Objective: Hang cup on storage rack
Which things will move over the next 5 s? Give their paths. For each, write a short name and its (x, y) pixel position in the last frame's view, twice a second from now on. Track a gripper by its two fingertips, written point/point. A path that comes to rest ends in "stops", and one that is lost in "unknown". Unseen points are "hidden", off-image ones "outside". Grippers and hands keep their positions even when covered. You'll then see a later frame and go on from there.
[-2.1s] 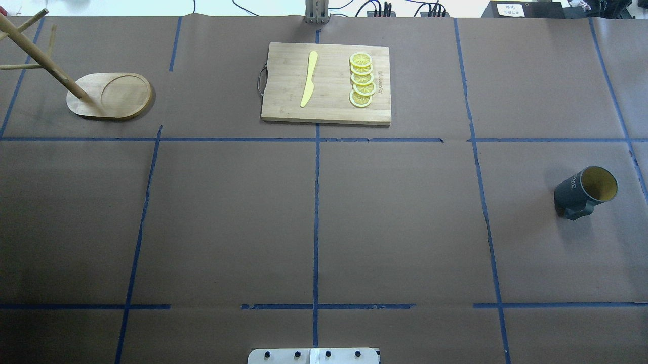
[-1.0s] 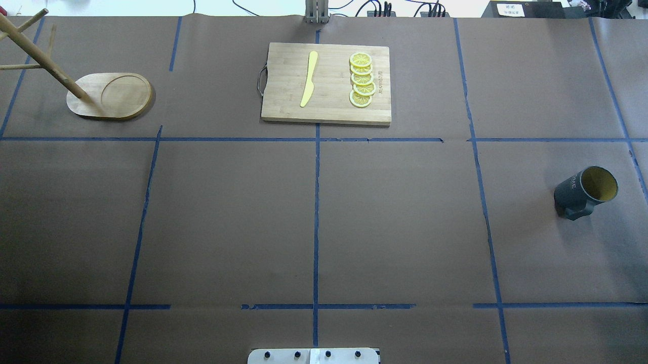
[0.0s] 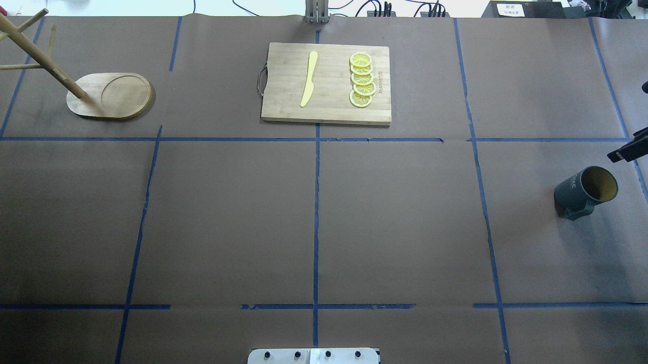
dark teal mug: (585, 192) (585, 192) (585, 192) (585, 191) (585, 189) (557, 169) (471, 161) (371, 175) (324, 193) (312, 199) (312, 199)
robot's right gripper: (604, 161)/(628, 142) (598, 176)/(623, 158) (591, 192)/(614, 173) (591, 192)/(606, 180) (593, 183)/(594, 183) (576, 167)/(578, 167) (491, 155)/(493, 155) (390, 176)/(392, 177) (332, 200)/(334, 200) (326, 203)/(328, 203) (318, 202)/(335, 206)

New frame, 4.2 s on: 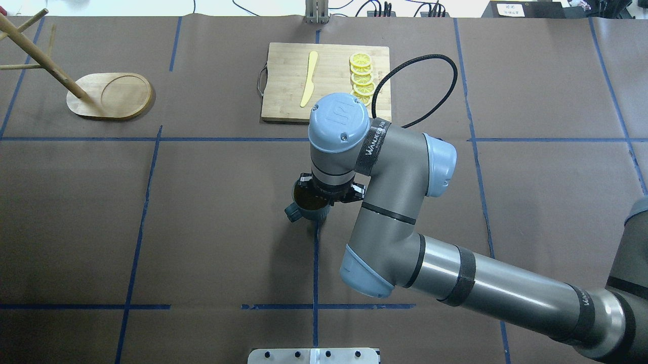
robot's left gripper: outside outside outside outside outside outside outside outside outside (57, 119)/(75, 150) (171, 147)/(191, 179)
robot's right gripper: (328, 202)/(330, 203) (325, 203)/(328, 204) (310, 196)/(340, 202) (330, 157)/(373, 162) (429, 113)/(472, 110) (535, 99)/(577, 89) outside outside stops

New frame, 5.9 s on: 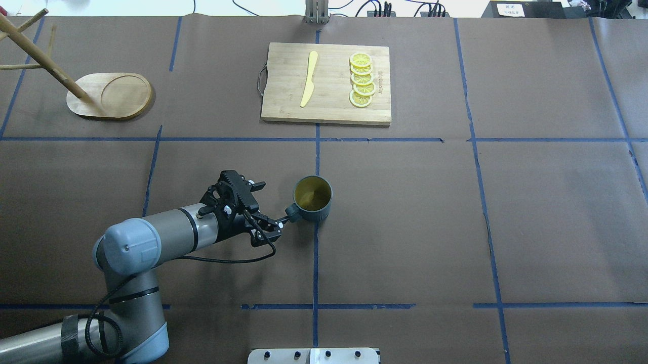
dark teal mug: (312, 199) (312, 199) (313, 199) (311, 186) (308, 170) (299, 145) (271, 93) (218, 17) hidden hidden hidden
robot's left gripper: (264, 187)/(285, 218) (279, 199)/(300, 230) (292, 205)/(305, 223) (298, 209)/(304, 216) (299, 199)/(305, 204) (291, 167)/(297, 167) (268, 114)/(272, 108) (218, 32)/(216, 20) outside outside outside

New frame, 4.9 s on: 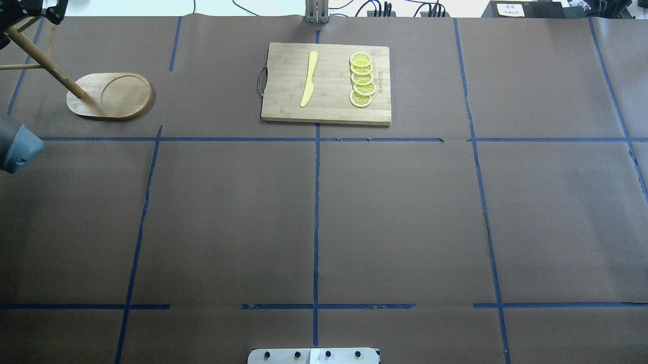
dark teal mug: hidden (60, 0) (55, 2) (52, 6) (50, 10) (50, 18) (54, 27) stops
robot's left gripper: outside outside outside (46, 6)/outside (45, 11)/(36, 1) (43, 20)/(34, 11) (52, 36)/(43, 27) (65, 47)/(44, 24) (59, 55)/(19, 15) (24, 86)/outside (24, 108)/(3, 74)

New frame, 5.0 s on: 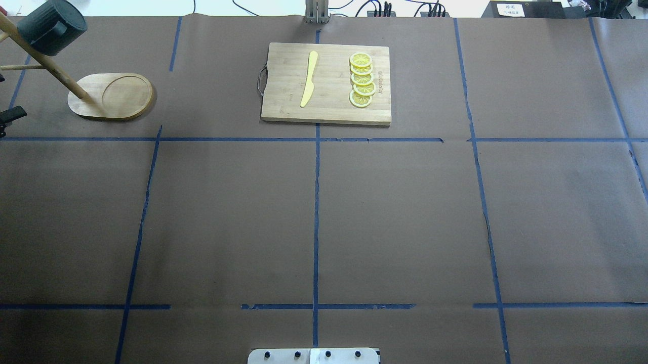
robot's left gripper: (24, 109)/(5, 77) (6, 122)/(18, 120) outside outside outside outside outside outside outside outside outside

